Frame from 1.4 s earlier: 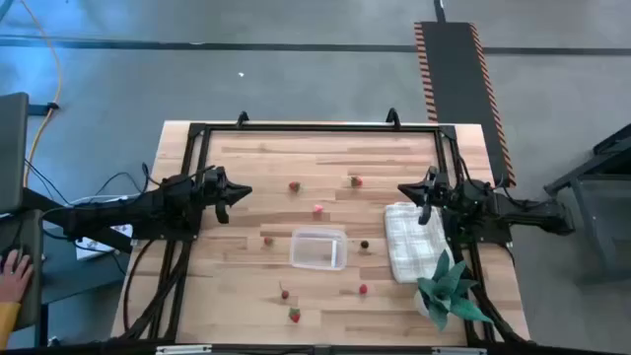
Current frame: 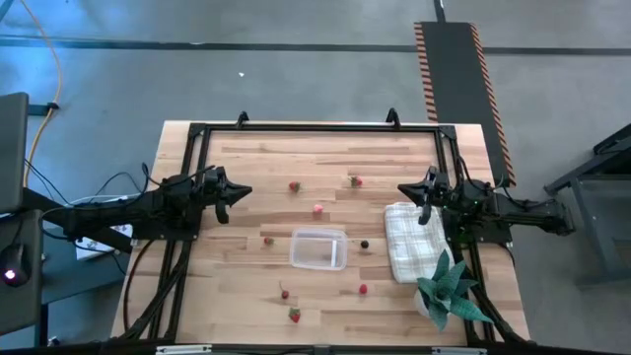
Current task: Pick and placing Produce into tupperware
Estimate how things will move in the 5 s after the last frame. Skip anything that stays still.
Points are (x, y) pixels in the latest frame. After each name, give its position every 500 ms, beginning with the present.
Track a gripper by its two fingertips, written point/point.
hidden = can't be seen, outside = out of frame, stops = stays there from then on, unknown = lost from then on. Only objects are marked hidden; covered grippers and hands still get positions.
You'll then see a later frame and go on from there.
robot's left gripper: (252, 190)/(253, 191) (252, 190)/(253, 191) (252, 187)/(252, 187) (252, 187)/(252, 187) (259, 195)/(259, 195) (290, 195)/(290, 198) (299, 190)/(296, 200) (299, 190)/(297, 199) (303, 187)/(300, 196) (302, 181)/(300, 190) (300, 180)/(298, 190)
robot's right gripper: (398, 186)/(398, 186) (398, 186)/(398, 186) (398, 186)/(398, 186) (400, 181)/(400, 181) (408, 167)/(408, 167) (400, 158)/(401, 158) stops

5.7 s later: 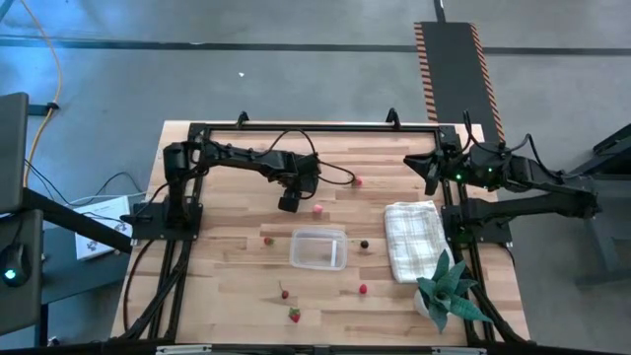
robot's left gripper: (301, 184)/(298, 194) (300, 188)/(298, 193) (307, 183)/(307, 183) (315, 181)/(315, 181) (321, 221)/(321, 221) (322, 246)/(322, 246) (317, 244)/(317, 244) (316, 241)/(316, 247) (305, 212)/(309, 227) (268, 170)/(275, 185) (248, 152)/(257, 167)
robot's right gripper: (403, 160)/(404, 158) (401, 160)/(402, 158) (401, 160)/(402, 158) (401, 161)/(403, 158) (401, 161)/(403, 159) (401, 162)/(402, 159) (400, 164)/(402, 161) (400, 165)/(401, 163) (385, 180)/(386, 177) (376, 216)/(377, 213) (361, 234)/(362, 231)

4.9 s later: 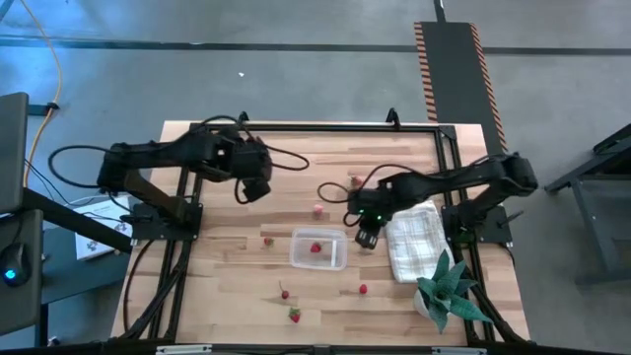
blackberry: (365, 245) hidden hidden hidden hidden hidden hidden hidden hidden (328, 250) (328, 250)
robot's left gripper: (250, 153)/(259, 168) (246, 152)/(255, 167) (246, 152)/(256, 167) (247, 152)/(257, 167) (247, 152)/(257, 167) (247, 152)/(257, 167) (247, 152)/(257, 166) (247, 152)/(257, 167) (247, 152)/(257, 167) (247, 154)/(257, 168) (266, 207)/(266, 222)
robot's right gripper: (363, 230)/(364, 227) (361, 240)/(362, 236) (357, 236)/(360, 226) (358, 246)/(360, 236) (357, 248)/(358, 238) (358, 241)/(358, 241) (353, 228)/(353, 228) (331, 237)/(331, 237) (324, 244)/(324, 244) (323, 240)/(323, 234) (333, 209)/(334, 203)

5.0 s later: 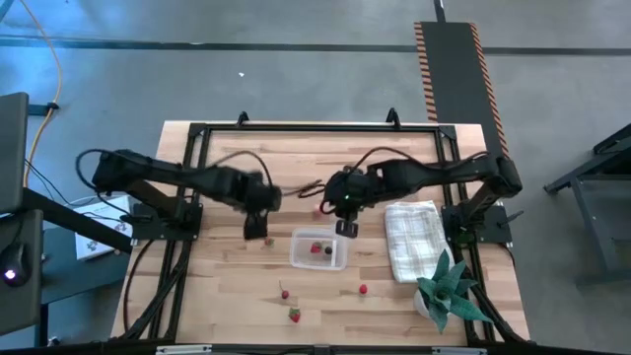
small dark red strawberry: (268, 241) hidden hidden hidden hidden hidden hidden hidden (303, 255) stops
robot's left gripper: (266, 207)/(266, 222) (269, 240)/(265, 255) (274, 240)/(269, 254) (272, 245)/(271, 249) (281, 244)/(281, 244) (307, 239)/(307, 239) (313, 248)/(313, 248) (314, 244)/(313, 249) (293, 198)/(296, 210) (269, 169)/(276, 183) (261, 168)/(269, 182)
robot's right gripper: (333, 209)/(334, 203) (335, 202)/(337, 196) (335, 201)/(337, 195) (336, 201)/(338, 195) (336, 201)/(338, 195) (338, 202)/(340, 196) (352, 185)/(354, 179) (357, 182)/(359, 176) (366, 174)/(369, 168) (352, 176)/(356, 167) (348, 180)/(351, 171)

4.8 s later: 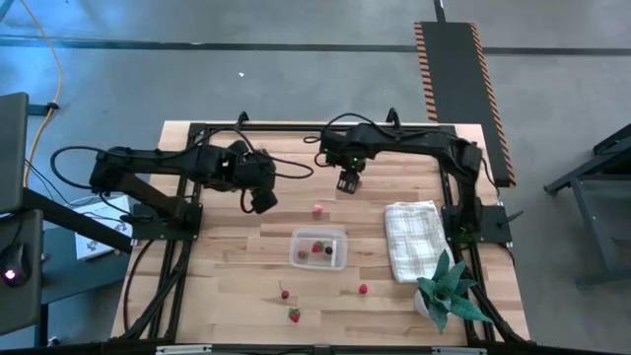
red strawberry with green leaves: (356, 181) (356, 181) (356, 181) (356, 181) (356, 181) (357, 181) hidden hidden hidden hidden (321, 260)
robot's left gripper: (261, 168)/(269, 182) (262, 168)/(270, 182) (262, 168)/(271, 182) (263, 168)/(271, 181) (263, 168)/(271, 181) (263, 168)/(271, 181) (263, 167)/(271, 181) (263, 166)/(271, 179) (263, 166)/(271, 180) (263, 166)/(271, 180) (277, 171)/(285, 185)
robot's right gripper: (349, 179)/(352, 169) (348, 178)/(351, 169) (351, 185)/(354, 176) (348, 184)/(351, 175) (348, 186)/(350, 177) (349, 183)/(349, 182) (340, 190)/(340, 190) (319, 223)/(319, 223) (317, 247)/(317, 247) (320, 250)/(320, 245) (330, 224)/(333, 215)

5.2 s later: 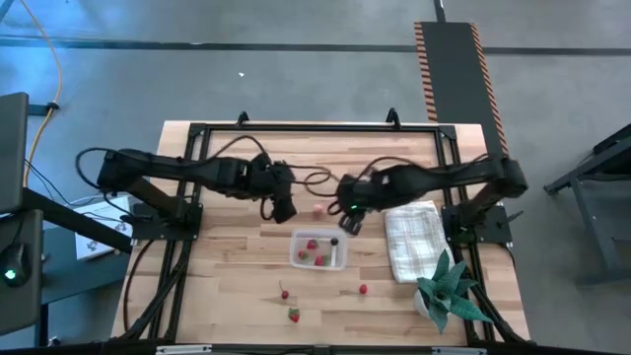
pink raspberry: (317, 209) (317, 209) hidden hidden hidden hidden hidden hidden hidden (303, 242) (303, 242)
robot's left gripper: (286, 180)/(293, 194) (312, 201)/(317, 214) (317, 199)/(322, 211) (314, 202)/(320, 213) (317, 209)/(318, 210) (320, 203)/(321, 204) (312, 236)/(312, 240) (309, 241)/(309, 245) (308, 235)/(309, 251) (292, 211)/(295, 229) (270, 177)/(278, 193)
robot's right gripper: (346, 207)/(350, 198) (375, 186)/(381, 179) (380, 185)/(386, 177) (386, 180)/(392, 172) (387, 179)/(392, 171) (387, 179)/(393, 171) (387, 179)/(393, 171) (387, 179)/(392, 171) (387, 180)/(392, 172) (376, 203)/(381, 195) (370, 247)/(377, 241)

